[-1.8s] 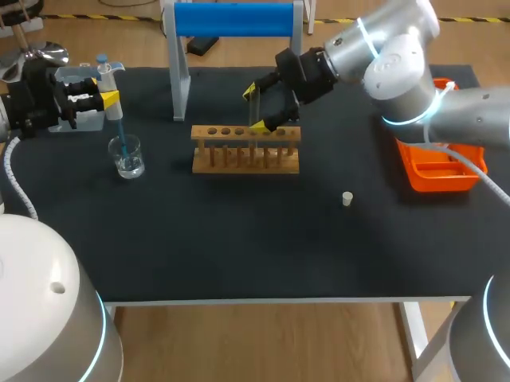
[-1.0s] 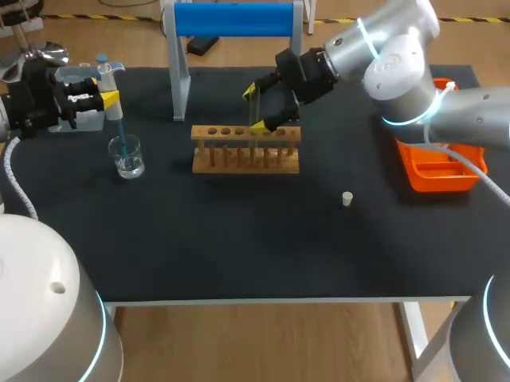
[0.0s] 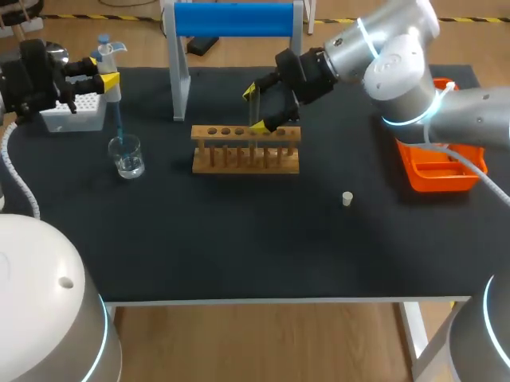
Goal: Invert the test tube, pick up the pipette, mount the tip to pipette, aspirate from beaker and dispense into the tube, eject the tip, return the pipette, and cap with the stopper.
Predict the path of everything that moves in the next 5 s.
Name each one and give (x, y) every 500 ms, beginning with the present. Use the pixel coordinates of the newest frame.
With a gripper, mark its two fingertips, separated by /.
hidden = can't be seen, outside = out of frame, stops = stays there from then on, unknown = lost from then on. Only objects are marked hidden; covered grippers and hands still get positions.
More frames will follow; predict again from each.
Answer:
white and blue pipette: (112, 86) (110, 71) (157, 48) (196, 29) (199, 27) (200, 28) (213, 22) (231, 5) (246, 0) (250, 0) (249, 4)
robot's left gripper: (113, 65)/(118, 74) (111, 48)/(117, 57) (151, 16)/(156, 24) outside/(206, 6) outside/(207, 5) outside/(207, 5) outside/(223, 3) outside outside outside outside

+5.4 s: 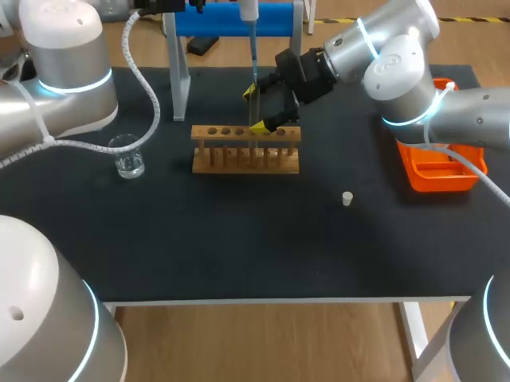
white and blue pipette: (249, 6) (249, 10) (247, 10) (248, 11) (252, 13) (247, 17) (249, 21) (253, 29) (253, 33) (253, 36) (253, 39)
robot's left gripper: outside outside outside outside outside outside outside/(260, 1) (262, 3)/(264, 10) (262, 6)/(264, 13) (260, 10)/(262, 17) (260, 12)/(262, 20)

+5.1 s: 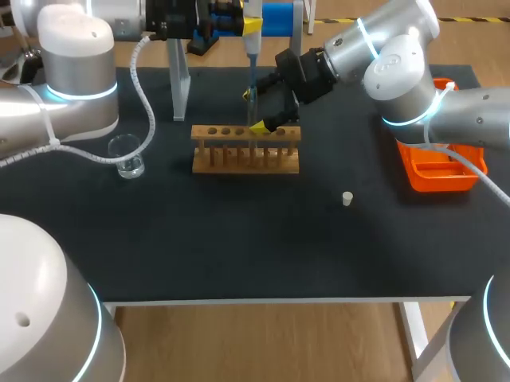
robot's right gripper: (249, 130)/(243, 101) (249, 130)/(243, 101) (249, 130)/(243, 101) (249, 130)/(243, 101) (249, 130)/(243, 101) (254, 130)/(247, 101) (275, 128)/(269, 98) (300, 117)/(298, 88) (313, 85)/(313, 52) (319, 84)/(320, 51) (312, 36)/(315, 3)

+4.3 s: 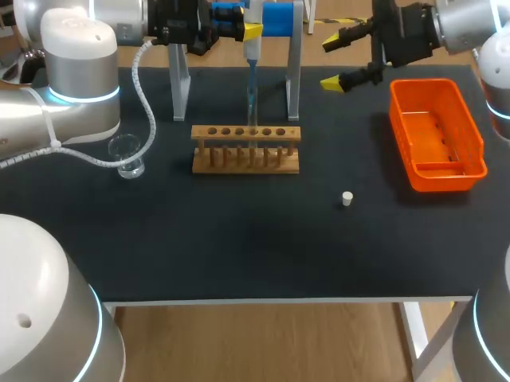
robot's right gripper: (319, 84)/(320, 51) (314, 56)/(317, 23) (302, 8)/outside outside outside outside outside outside outside outside outside

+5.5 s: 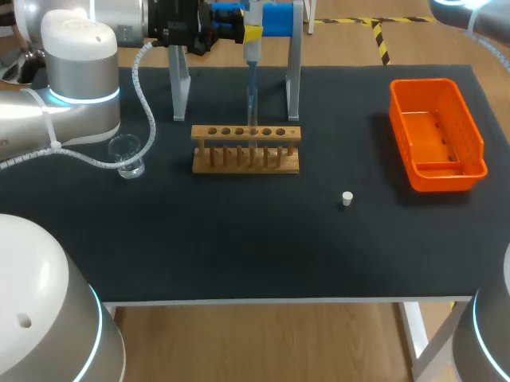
robot's right gripper: outside outside outside outside (313, 34)/(309, 9) (313, 91)/(307, 59) (291, 119)/(285, 90) (273, 126)/(269, 96) (261, 121)/(256, 93) (251, 126)/(247, 97) (247, 128)/(243, 100)

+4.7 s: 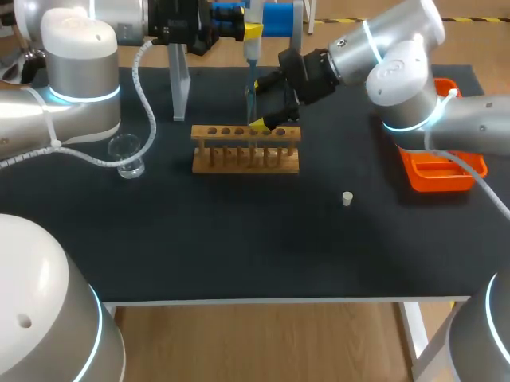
white and blue pipette: (253, 45) (253, 45) (253, 45) (253, 45) (253, 45) (251, 40) (252, 33) (255, 26) (258, 22) (254, 21) (236, 43)
robot's left gripper: (260, 19)/(262, 26) (260, 19)/(262, 26) (260, 19)/(262, 26) (260, 19)/(262, 26) (260, 19)/(262, 26) (259, 13)/(261, 20) (260, 6)/(262, 13) outside/(267, 6) outside/(269, 2) outside outside

